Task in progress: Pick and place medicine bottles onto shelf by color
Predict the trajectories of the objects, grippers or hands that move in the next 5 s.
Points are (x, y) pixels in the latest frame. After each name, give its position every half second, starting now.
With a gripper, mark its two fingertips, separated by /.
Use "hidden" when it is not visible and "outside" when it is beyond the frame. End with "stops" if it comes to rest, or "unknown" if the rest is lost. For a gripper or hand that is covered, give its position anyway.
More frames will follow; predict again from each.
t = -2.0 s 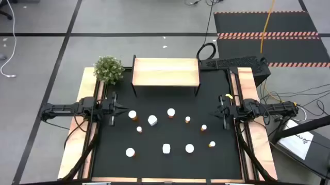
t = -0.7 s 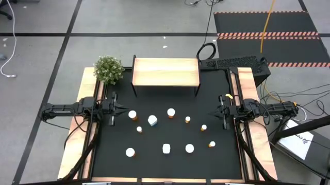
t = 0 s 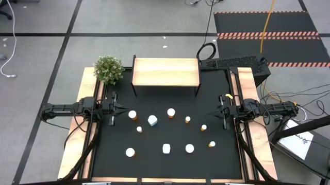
right gripper: (208, 113)/(208, 115) (208, 113)/(208, 115) (208, 113)/(208, 115) (208, 113)/(208, 115) (208, 113)/(208, 115) (208, 112)/(208, 114) (209, 110)/(209, 111) (212, 105)/(212, 107) (215, 101)/(215, 102) (214, 95)/(214, 97) (210, 97)/(210, 98)

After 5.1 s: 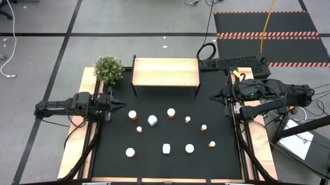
left gripper: (127, 104)/(127, 105) (129, 98)/(129, 100) (133, 95)/(133, 97) stops
right gripper: (209, 97)/(209, 99) (203, 101)/(203, 103) (199, 103)/(199, 104) (197, 104)/(197, 106) (196, 109)/(197, 114) (199, 115)/(202, 124) (200, 119)/(204, 128) (200, 122)/(204, 131) stops

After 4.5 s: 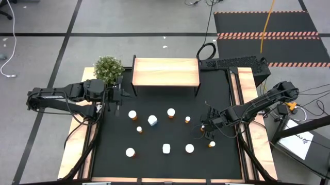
small orange pill bottle with white cap: (204, 128) (204, 128) (204, 128) (203, 129) (197, 126) (189, 105) (187, 77) (188, 51) hidden hidden hidden
right gripper: (200, 124)/(204, 132) (200, 125)/(204, 132) (201, 125)/(204, 132) (201, 126)/(204, 131) (196, 123)/(199, 128) (190, 102)/(191, 107) (189, 73)/(188, 78) (190, 47)/(187, 52) (194, 45)/(190, 49) (196, 48)/(193, 53) (196, 53)/(193, 57)

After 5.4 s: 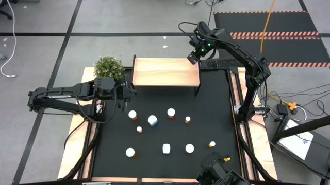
left gripper: (138, 93)/(138, 95) (138, 93)/(138, 95) (138, 93)/(138, 95) (138, 93)/(138, 95) (139, 93)/(139, 95) (140, 93)/(140, 95) (141, 94)/(141, 96) (140, 104)/(140, 106) (141, 117)/(139, 125) (142, 125)/(138, 136) (142, 126)/(138, 135)
right gripper: (196, 53)/(193, 57) (195, 57)/(191, 61) (195, 56)/(191, 61) (196, 55)/(191, 61) (200, 52)/(192, 62) (199, 65)/(196, 75) (199, 83)/(197, 93) (195, 93)/(195, 101) (197, 96)/(197, 104) stops

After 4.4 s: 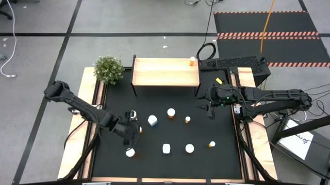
small orange pill bottle with white cap: (140, 130) (140, 130) (140, 130) (140, 130) hidden hidden hidden hidden hidden hidden (162, 102)
left gripper: (142, 125)/(138, 136) (142, 126)/(138, 135) (142, 126)/(139, 135) (142, 126)/(139, 135) (142, 127)/(139, 134) (142, 127)/(139, 133) (141, 127)/(139, 133) (143, 127)/(140, 132) (147, 123)/(145, 128) (154, 112)/(153, 117) (163, 100)/(162, 105)
right gripper: (197, 98)/(197, 107) (197, 98)/(197, 107) (197, 98)/(197, 107) (196, 98)/(196, 107) (196, 98)/(196, 107) (196, 98)/(196, 107) (196, 98)/(196, 107) (196, 98)/(196, 106) (194, 97)/(194, 106) (184, 98)/(184, 106) (172, 100)/(172, 107)

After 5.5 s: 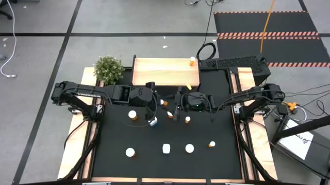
small orange pill bottle with white cap: (163, 103) (164, 103) (164, 103) (166, 102) (170, 100) (177, 99) (178, 99) (178, 100) (178, 101) (176, 103) (175, 103)
left gripper: (163, 100)/(163, 105) (164, 100)/(163, 105) (164, 99)/(163, 106) (160, 95)/(162, 107) (161, 94)/(163, 108) (170, 97)/(169, 110) (177, 97)/(176, 110) (179, 97)/(177, 108) (179, 98)/(177, 107) stops
right gripper: (163, 98)/(162, 107) (164, 100)/(164, 106) (165, 101)/(164, 106) (167, 100)/(166, 106) (171, 99)/(170, 105) (177, 98)/(176, 103) (178, 98)/(176, 104) (178, 99)/(177, 105) (178, 99)/(177, 106) (177, 97)/(176, 106) (180, 96)/(179, 107)

